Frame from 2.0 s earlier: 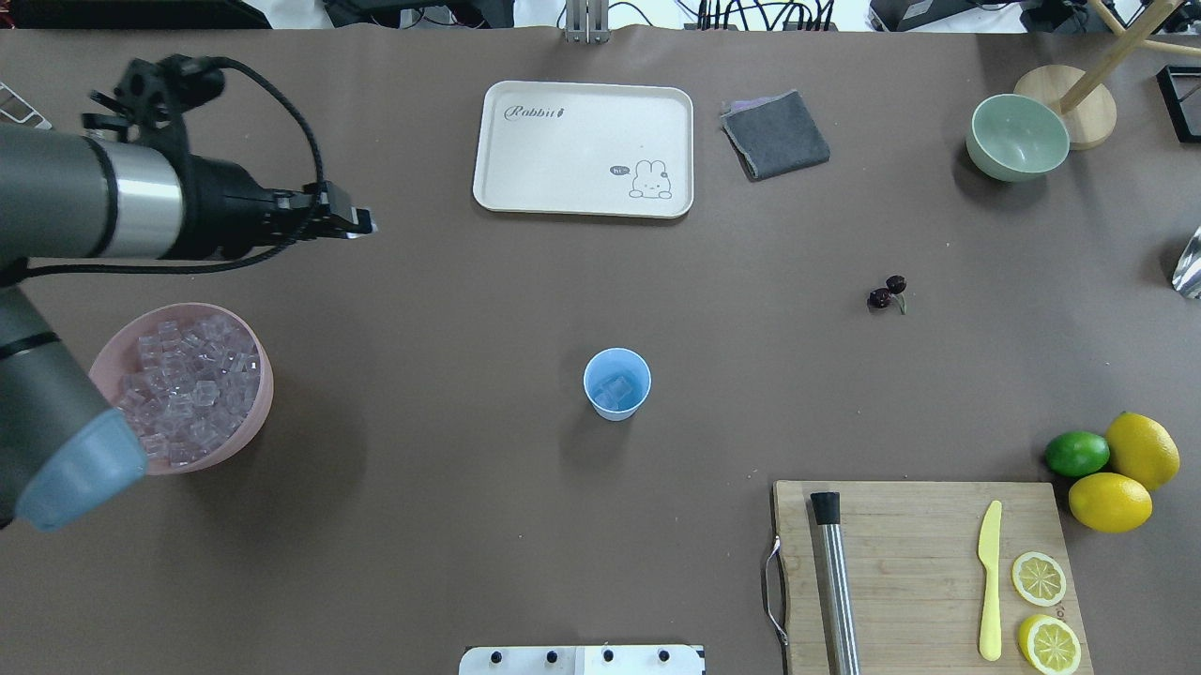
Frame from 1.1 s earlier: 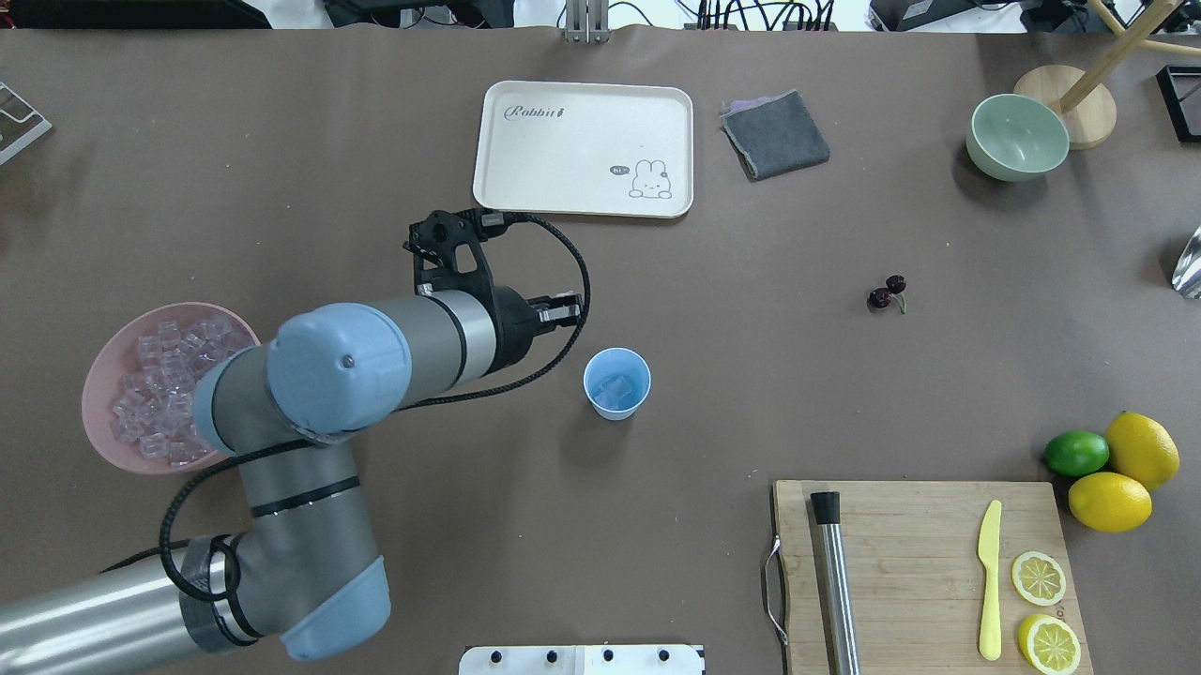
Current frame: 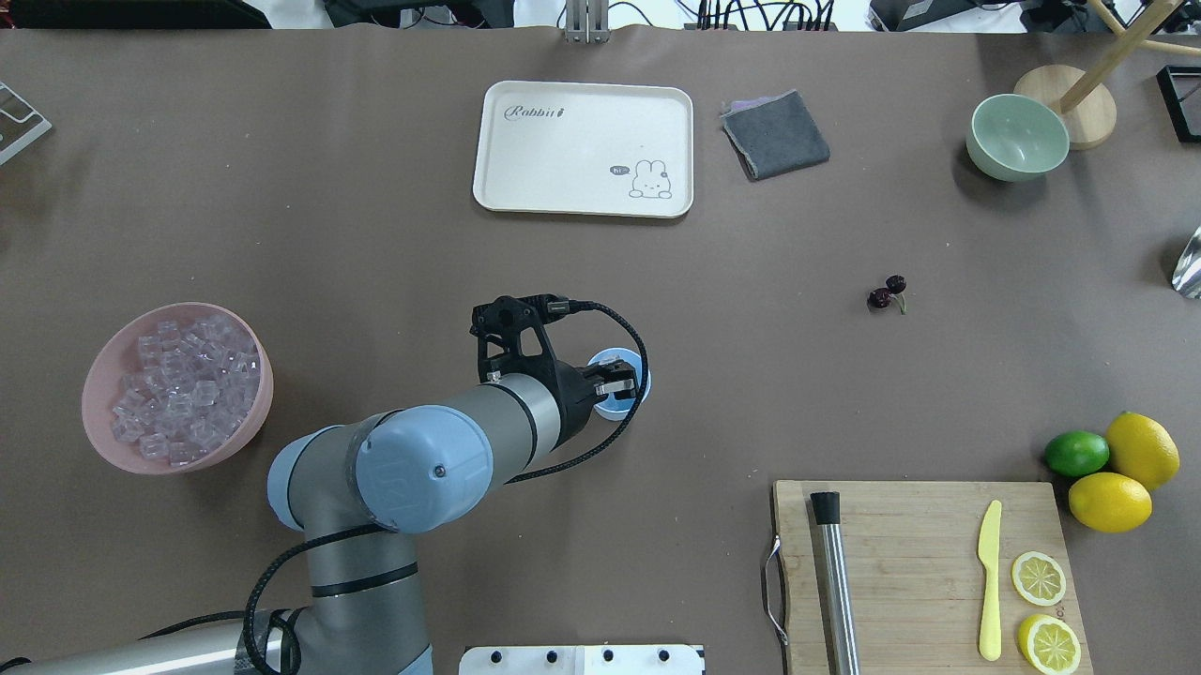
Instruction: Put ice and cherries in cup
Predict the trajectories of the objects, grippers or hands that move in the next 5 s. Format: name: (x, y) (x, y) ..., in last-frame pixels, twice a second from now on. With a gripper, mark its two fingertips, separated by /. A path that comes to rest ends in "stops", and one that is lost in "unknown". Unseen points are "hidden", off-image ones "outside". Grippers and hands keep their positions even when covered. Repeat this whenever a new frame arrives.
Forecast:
robot's left gripper: (595, 367)/(626, 362) (567, 358)/(639, 347) (509, 292)/(583, 279) (388, 187)/(464, 180) (263, 137)/(341, 134) (238, 125)/(317, 124) stops
robot's right gripper: outside outside (1103, 227)/(1165, 215) (1019, 227)/(1082, 215) (954, 241)/(1014, 228) (913, 268)/(971, 257) (869, 278)/(930, 274) (865, 278)/(927, 279) (871, 278)/(919, 279) (884, 279)/(913, 280) (883, 279)/(910, 279)

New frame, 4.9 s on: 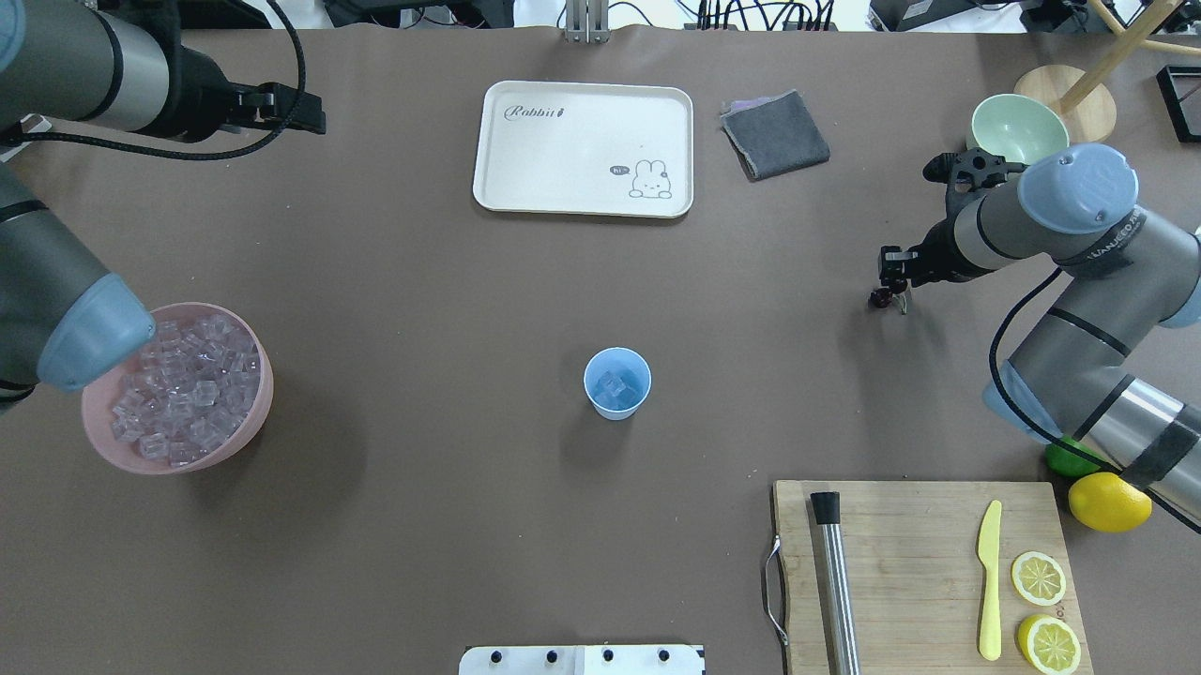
pair of dark cherries: (888, 292) (877, 284) (846, 270) (772, 244) (701, 251) (637, 323) (598, 372) (608, 380) (618, 388) stops
robot's left gripper: (244, 121)/(322, 123) (249, 113)/(328, 116) (248, 107)/(327, 110) (241, 107)/(320, 109) (231, 108)/(310, 109) (209, 104)/(288, 107) (202, 101)/(281, 104) (203, 101)/(281, 103) (202, 100)/(280, 102) (200, 98)/(278, 100) (173, 79)/(252, 80)
robot's right gripper: (883, 279)/(910, 280) (886, 277)/(898, 278) (884, 244)/(894, 245) (836, 190)/(846, 193) (697, 234)/(708, 237) (620, 320)/(631, 322) (615, 347)/(625, 348) (634, 350)/(644, 351) (623, 359)/(647, 360) (603, 357)/(672, 361) (669, 287)/(738, 300)

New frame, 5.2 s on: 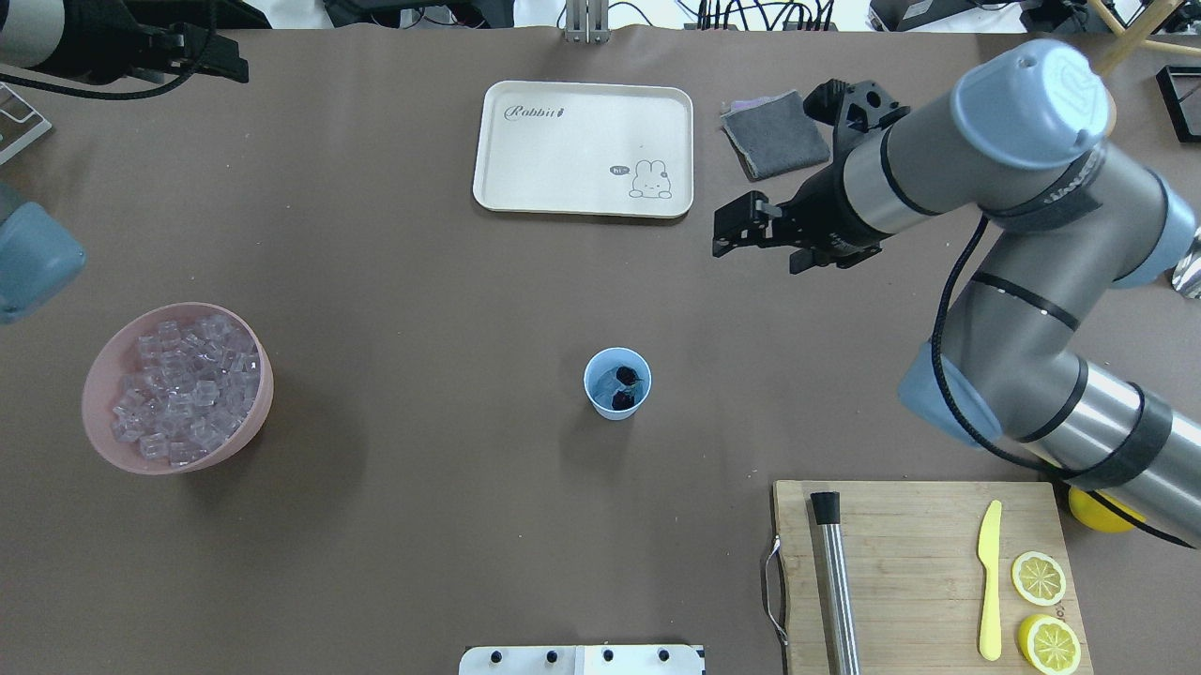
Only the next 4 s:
robot's left gripper: (161, 69)/(241, 69) (119, 30)/(205, 31) outside outside outside outside outside outside outside
robot's right gripper: (716, 249)/(787, 265) (814, 212)/(888, 224) (963, 204)/(1036, 210) (1063, 227)/(1136, 228) outside outside outside outside outside

